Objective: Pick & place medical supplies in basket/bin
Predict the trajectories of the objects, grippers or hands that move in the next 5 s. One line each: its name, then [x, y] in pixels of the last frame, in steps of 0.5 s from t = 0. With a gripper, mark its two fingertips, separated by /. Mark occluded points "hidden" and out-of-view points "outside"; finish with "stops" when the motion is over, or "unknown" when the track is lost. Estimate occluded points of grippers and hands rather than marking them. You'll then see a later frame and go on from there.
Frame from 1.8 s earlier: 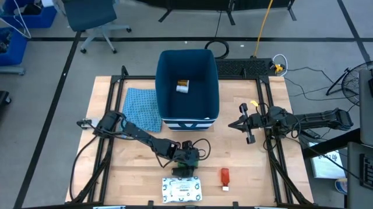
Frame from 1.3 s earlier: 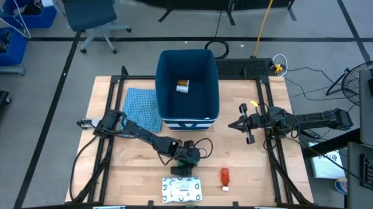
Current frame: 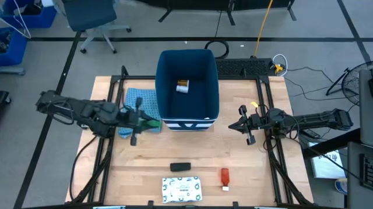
green roll: [152, 124] [145, 110] [154, 89] [185, 78] [196, 90] [195, 100] [193, 107] [192, 112] stops
robot's left gripper: [159, 121]/[158, 126] [151, 107]/[152, 110] [154, 84]/[156, 88] [191, 72]/[192, 76] [204, 87]/[205, 90] [205, 103]/[206, 106] [198, 105]/[200, 111] [197, 83]/[199, 97] [159, 93]/[160, 102] [150, 119]/[150, 119] [150, 124]/[150, 124]

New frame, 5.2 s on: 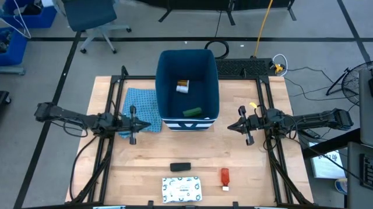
black roll: [181, 167] [181, 167] [181, 167] [181, 167] [181, 167] [181, 167] [180, 173] [177, 165] [205, 139] [235, 125] [238, 116]
robot's right gripper: [228, 127]/[228, 127] [230, 124]/[230, 124] [202, 146]/[202, 145] [182, 166]/[182, 157] [184, 170]/[183, 160] [184, 171]/[183, 161] [184, 175]/[182, 167] [180, 169]/[179, 165] [204, 147]/[203, 141] [236, 130]/[235, 125] [239, 123]/[239, 119]

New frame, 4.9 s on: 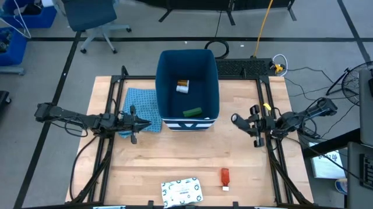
black roll: [240, 122] [231, 92] [215, 93] [198, 94] [189, 96] stops
robot's right gripper: [239, 127]/[239, 122] [230, 98]/[232, 93] [185, 77]/[186, 73] [178, 93]/[178, 89] [183, 103]/[183, 100] [185, 102]/[185, 97] [188, 88]/[189, 81] [225, 78]/[227, 71] [239, 109]/[239, 109] [235, 119]/[235, 119] [232, 121]/[232, 121]

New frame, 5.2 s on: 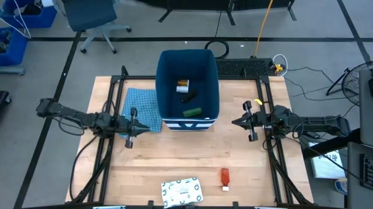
white patterned wipes pack: [182, 192] [182, 192] [182, 192] [182, 192] [182, 192] [182, 192] [183, 190] [170, 174] [155, 155] [142, 134] [137, 112]
robot's left gripper: [150, 129]/[150, 131] [160, 158]/[160, 160] [166, 182]/[166, 184] [166, 187]/[162, 198] [166, 188]/[161, 199] [171, 188]/[165, 198] [169, 192]/[169, 192] [161, 172]/[161, 172] [141, 148]/[141, 148] [133, 134]/[133, 134] [120, 99]/[120, 99]

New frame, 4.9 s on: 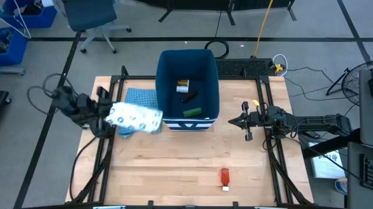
white patterned wipes pack: [135, 117] [151, 96] [188, 94] [195, 93] [195, 105] [194, 105] [195, 107] [195, 106] [192, 105] [196, 107] [198, 108]
robot's left gripper: [120, 104]/[120, 104] [129, 82]/[129, 82] [182, 78]/[182, 78] [194, 81]/[194, 81] [194, 95]/[194, 95] [192, 97]/[192, 97] [190, 113]/[190, 113] [189, 114]/[189, 116] [186, 88]/[188, 100] [160, 94]/[161, 97] [153, 118]/[153, 118]

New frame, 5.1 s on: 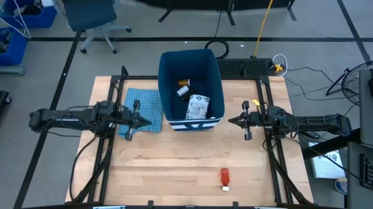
red bottle with white cap: [225, 179] [225, 179] [225, 179] [225, 179] [225, 179] [225, 179] [225, 179] [225, 179] [220, 183] [214, 183] [226, 146]
robot's right gripper: [229, 120]/[229, 120] [229, 120]/[229, 120] [230, 128]/[230, 128] [229, 154]/[229, 154] [225, 173]/[219, 166] [228, 175]/[220, 169] [232, 177]/[223, 173] [229, 176]/[219, 174] [225, 182]/[219, 178] [218, 184]/[213, 179] [221, 160]/[216, 155]

